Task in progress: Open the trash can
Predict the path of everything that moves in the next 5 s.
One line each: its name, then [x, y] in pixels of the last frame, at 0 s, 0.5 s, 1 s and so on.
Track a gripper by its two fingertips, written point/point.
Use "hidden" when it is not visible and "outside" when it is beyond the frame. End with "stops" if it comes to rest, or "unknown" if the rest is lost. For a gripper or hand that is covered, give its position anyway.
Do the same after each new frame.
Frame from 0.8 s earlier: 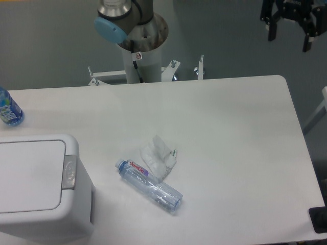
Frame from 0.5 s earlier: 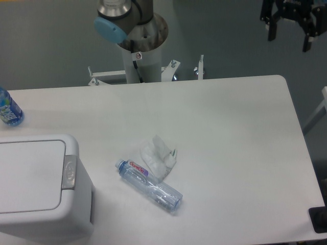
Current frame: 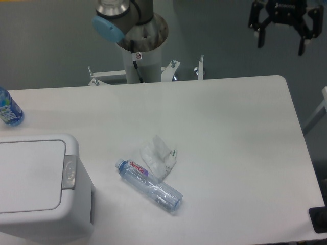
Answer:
gripper: [300, 52]/[261, 47] [267, 75]/[226, 71] [211, 105]/[171, 101] [148, 148]/[108, 141] [122, 162]/[81, 153] [116, 170]/[76, 161] [115, 173]/[74, 165] [112, 176]/[72, 167] stops

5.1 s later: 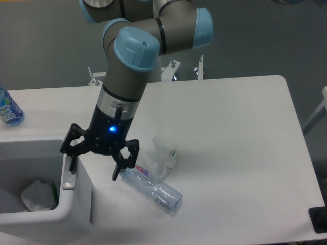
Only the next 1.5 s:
gripper: [113, 178]/[73, 169] [122, 177]/[77, 168] [194, 155]/[147, 150] [255, 125]/[210, 123]

